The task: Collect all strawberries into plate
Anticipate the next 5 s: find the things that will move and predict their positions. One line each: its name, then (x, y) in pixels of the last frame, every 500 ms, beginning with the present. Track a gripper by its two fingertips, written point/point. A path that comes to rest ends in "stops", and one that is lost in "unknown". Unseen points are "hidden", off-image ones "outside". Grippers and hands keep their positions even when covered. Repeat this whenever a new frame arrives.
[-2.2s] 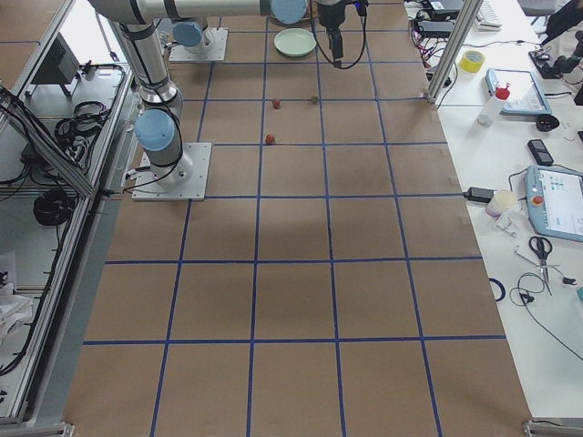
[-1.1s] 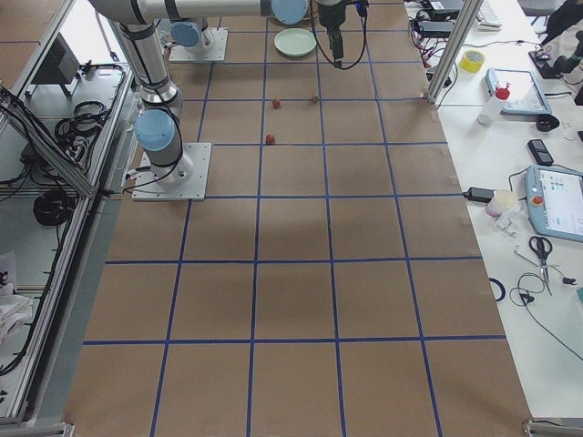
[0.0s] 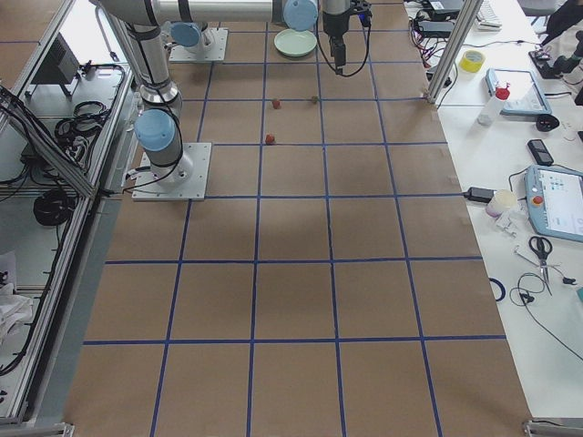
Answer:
dark red-green strawberry: (314, 99) (314, 99) (314, 99) (314, 99) (314, 99) (314, 99) (316, 97) (314, 89) (307, 77) (300, 77) (300, 77)
robot's right gripper: (335, 56)/(340, 73) (334, 61)/(335, 78) (338, 64)/(336, 82) (334, 73)/(332, 89) (321, 87)/(317, 102) (316, 92)/(313, 104) (316, 96)/(314, 101) (317, 85)/(316, 90) (306, 72)/(305, 77) (301, 71)/(298, 79) (304, 66)/(300, 80)

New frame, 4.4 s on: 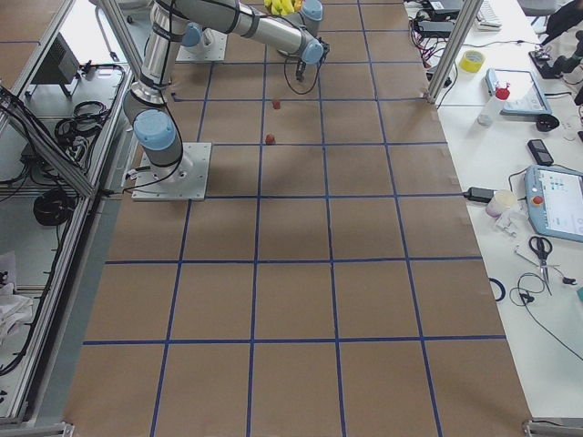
red strawberry: (276, 104) (276, 104) (276, 104) (276, 104) (276, 104) (276, 104) (276, 104) (276, 104) (285, 91) (293, 84) hidden
robot's right gripper: (301, 72)/(299, 78) (303, 66)/(299, 80) (299, 78)/(296, 91) (285, 96)/(282, 111) (281, 101)/(279, 113) (277, 104)/(276, 112) (276, 102)/(276, 110) (276, 101)/(275, 107) (286, 87)/(285, 93) (296, 79)/(295, 85) (299, 71)/(296, 85)

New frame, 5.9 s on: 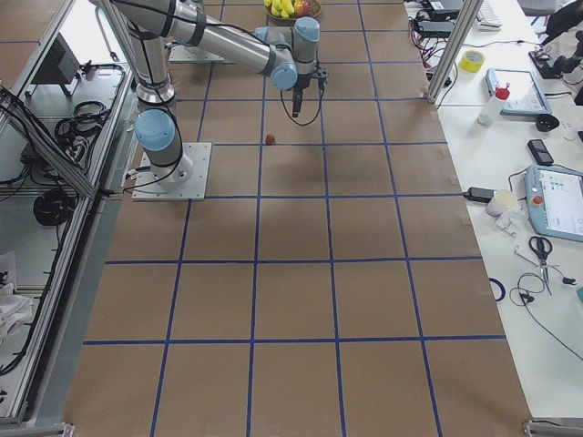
red strawberry: (270, 139) (270, 139) (270, 139) (270, 139) (272, 132) (291, 101) (298, 89) (303, 82) stops
robot's right gripper: (295, 101)/(294, 117) (279, 122)/(278, 137) (269, 128)/(267, 143) (267, 134)/(267, 142) (273, 129)/(272, 134) (291, 100)/(289, 105) (300, 82)/(297, 87) (304, 77)/(302, 82) (306, 74)/(301, 84) (308, 69)/(303, 81) (325, 71)/(322, 85)

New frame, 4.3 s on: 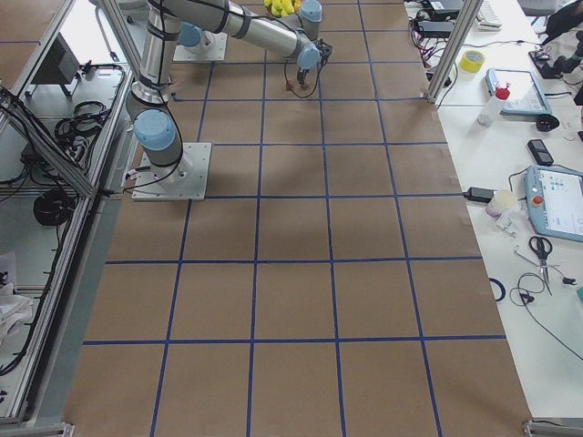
robot's left gripper: outside outside outside/(304, 0) outside/(299, 3) (296, 3)/(299, 15) (297, 28)/(303, 39) (296, 47)/(306, 59) (296, 60)/(305, 72) (295, 65)/(304, 76) (299, 72)/(303, 77) (312, 52)/(314, 56)
robot's right gripper: (306, 72)/(301, 83) (317, 70)/(313, 82) (331, 66)/(329, 81) (331, 38)/(330, 57) (329, 41)/(333, 60) (328, 46)/(332, 64) (327, 46)/(331, 64) stops

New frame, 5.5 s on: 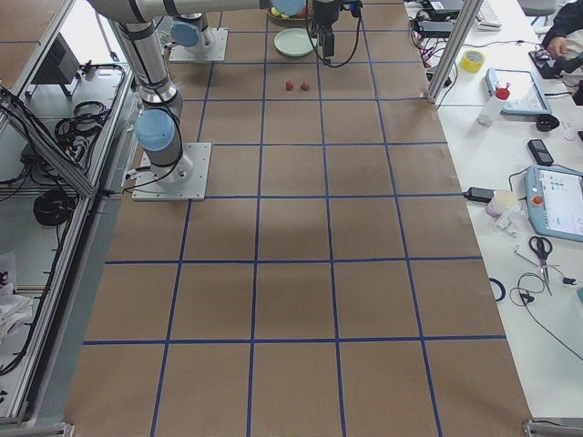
red strawberry: (304, 86) (304, 86) (304, 86) (304, 86) (304, 86) (304, 86) (304, 86) (305, 86) (308, 77) (312, 67) (306, 58)
robot's left gripper: (309, 25)/(310, 30) (301, 24)/(302, 29) (298, 23)/(300, 30) (298, 21)/(303, 35) (304, 29)/(307, 42) (307, 43)/(308, 57) (310, 61)/(308, 73) (309, 72)/(307, 83) (303, 80)/(302, 86) (312, 66)/(311, 70) (310, 39)/(309, 42)

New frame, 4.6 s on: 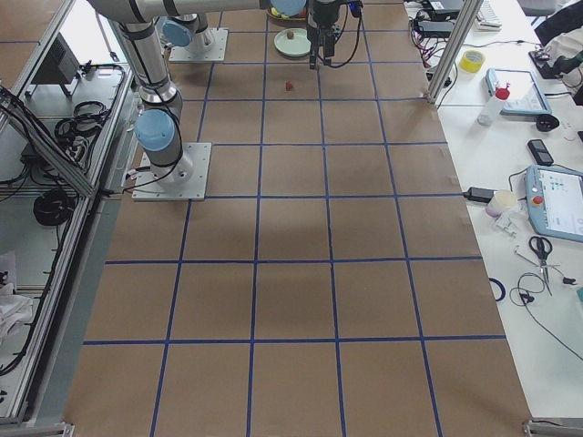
red strawberry: (290, 86) (290, 86) (290, 86) (290, 86) (290, 86) (290, 86) (290, 86) (290, 86) (295, 72) (305, 48) (306, 37)
red strawberry: (312, 66) (305, 57) (297, 47) (293, 43) (293, 43) hidden hidden hidden hidden (293, 43) (293, 43)
robot's left gripper: (313, 63)/(313, 66) (308, 37)/(308, 40) (295, 33)/(296, 36) (301, 25)/(301, 35) (303, 35)/(300, 47) (298, 53)/(295, 65) (292, 68)/(291, 80) (289, 77)/(288, 86) (294, 76)/(294, 81) (310, 44)/(309, 48) (305, 32)/(304, 36)

